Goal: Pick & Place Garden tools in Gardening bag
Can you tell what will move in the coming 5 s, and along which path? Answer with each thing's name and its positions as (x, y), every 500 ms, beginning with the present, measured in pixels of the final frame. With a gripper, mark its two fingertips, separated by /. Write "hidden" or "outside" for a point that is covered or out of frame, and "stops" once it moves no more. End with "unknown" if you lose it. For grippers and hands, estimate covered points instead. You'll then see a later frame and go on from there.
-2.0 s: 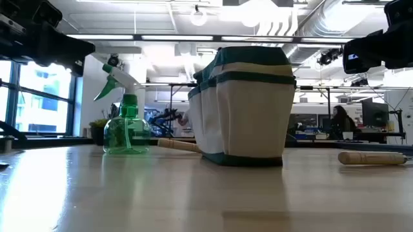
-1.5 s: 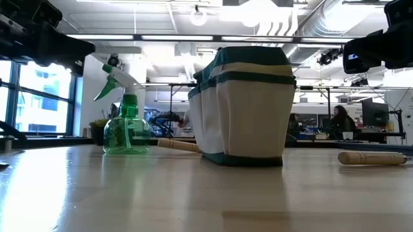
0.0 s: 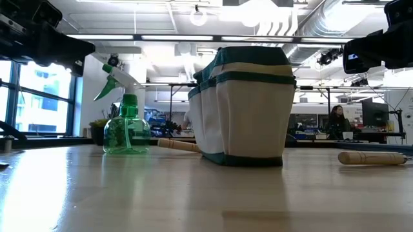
robot's left gripper: (94, 49)/(94, 49) (94, 49)/(94, 49) (94, 49)/(94, 49) (94, 49)/(94, 49) (95, 49)/(95, 49) (105, 56)/(105, 56) (102, 45)/(97, 37) (105, 41)/(101, 31) (96, 33)/(93, 24) (115, 43)/(114, 38) (122, 72)/(126, 66)
robot's right gripper: (347, 60)/(347, 60) (347, 60)/(347, 60) (347, 60)/(347, 60) (347, 60)/(347, 60) (356, 29)/(356, 29) (357, 26)/(357, 26) (337, 38)/(337, 38) (335, 47)/(335, 47) (335, 47)/(335, 47) (330, 51)/(330, 51) (331, 63)/(331, 63)

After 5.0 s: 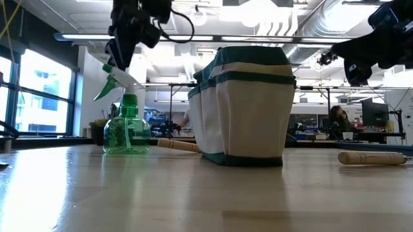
green spray bottle: (125, 116) (125, 116) (125, 116) (125, 116) (124, 116) (122, 117) (115, 116) (121, 101) (156, 68) (176, 46) (192, 45)
robot's left gripper: (122, 72)/(126, 66) (122, 69)/(127, 62) (123, 72)/(127, 65) (123, 85)/(126, 79) (123, 96)/(125, 93) (122, 95)/(122, 93) (112, 93)/(112, 92) (115, 83)/(114, 82) (150, 45)/(150, 42) (166, 26)/(167, 26) (181, 22)/(182, 21)
robot's right gripper: (331, 63)/(331, 63) (331, 64)/(331, 64) (331, 65)/(331, 65) (331, 65)/(331, 65) (331, 65)/(331, 65) (331, 65)/(331, 65) (324, 66)/(324, 66) (332, 38)/(332, 38) (338, 22)/(330, 31) (346, 8)/(331, 23) outside/(318, 3)

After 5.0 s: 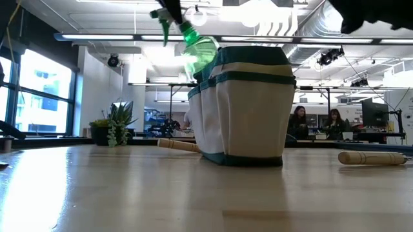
green spray bottle: (192, 45) (210, 41) (220, 42) (226, 39) (229, 38) (236, 39) (243, 40) (242, 42) (243, 43) (247, 55) (251, 48)
robot's left gripper: (181, 22)/(182, 21) (193, 23)/(194, 22) (203, 26)/(204, 24) (207, 23)/(209, 22) (211, 20)/(213, 18) (218, 15)/(220, 12) (225, 23)/(227, 20) (224, 23)/(226, 20) (224, 23)/(226, 20) (221, 23)/(224, 16) (209, 20)/(211, 11)
robot's right gripper: outside/(318, 3) (264, 10)/(267, 13) (234, 17)/(239, 14) (227, 37)/(233, 27) (224, 36)/(230, 27) (222, 39)/(229, 30) (223, 43)/(229, 35) (225, 47)/(230, 40) (228, 51)/(232, 45) (231, 57)/(235, 50) (236, 56)/(240, 50)

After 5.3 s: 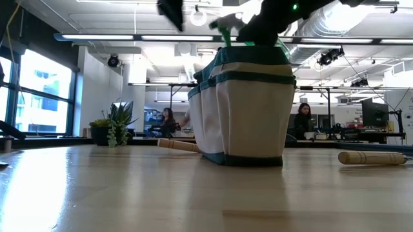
green spray bottle: (254, 43) (261, 15) (262, 4) (262, 3) (261, 5) (256, 15) (243, 21) (232, 40) (229, 37) (226, 34) (221, 37)
canvas gardening bag with green trim: (243, 106) (243, 106) (243, 106) (243, 106) (243, 106) (243, 106) (243, 106) (240, 106) (238, 106) (236, 105) (232, 104)
robot's left gripper: (176, 32)/(176, 24) (156, 39)/(155, 35) (131, 62)/(128, 62) (105, 78)/(101, 82) (85, 96)/(79, 99) (89, 101)/(82, 104) (94, 103)/(87, 106) (97, 104)/(90, 107) (96, 104)/(89, 107) (98, 105)/(91, 107) (99, 105)/(92, 108)
robot's right gripper: (237, 46)/(242, 40) (238, 1)/(243, 0) outside outside outside/(219, 3) (216, 20)/(217, 37) (211, 23)/(213, 38) (204, 47)/(208, 60) (211, 67)/(215, 79) (202, 38)/(205, 52) (196, 47)/(200, 59)

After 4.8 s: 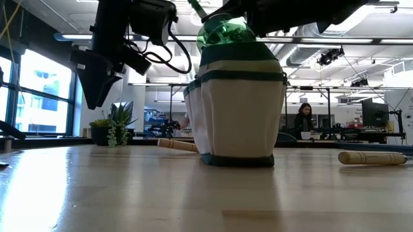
green spray bottle: (225, 32) (218, 37) (213, 36) (215, 38) (210, 44) (208, 48) (212, 55) (226, 62) (237, 59) (247, 48) (254, 55)
canvas gardening bag with green trim: (235, 105) (226, 103) (215, 102) (214, 102) (210, 102) (208, 105) (219, 108) (231, 110) (239, 111) stops
wooden-handled garden tool: (190, 147) (190, 147) (190, 147) (190, 147) (190, 147) (190, 147) (193, 147) (199, 148) stops
robot's right gripper: (201, 37)/(204, 50) (189, 54)/(193, 68) (187, 34)/(188, 49) (189, 28)/(189, 43) (188, 35)/(189, 45) (190, 51)/(192, 51) (199, 60)/(200, 55) (208, 69)/(208, 60) (223, 64)/(223, 52) (235, 64)/(233, 52) (240, 80)/(235, 67)

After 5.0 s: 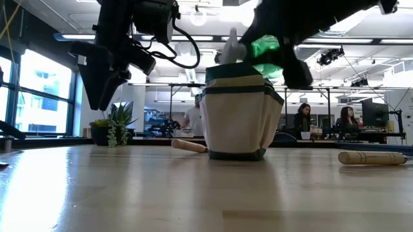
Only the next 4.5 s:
green spray bottle: (254, 55) (248, 52) (241, 64) (240, 76) (239, 84) (239, 85) (239, 84) (240, 83) (240, 92) hidden
robot's left gripper: (102, 109)/(94, 108) (106, 110)/(96, 106) (100, 109)/(88, 103) (104, 110)/(92, 105) (105, 110)/(93, 105) (105, 110)/(93, 105) (105, 110)/(93, 105) (105, 110)/(94, 105) (108, 110)/(97, 105) (109, 111)/(97, 105)
robot's right gripper: (240, 80)/(235, 67) (228, 76)/(220, 63) (224, 97)/(215, 83) (223, 109)/(214, 96) (227, 114)/(214, 96) (229, 109)/(217, 89) (227, 106)/(219, 92) (228, 107)/(219, 91) (229, 113)/(220, 98) (228, 107)/(218, 93)

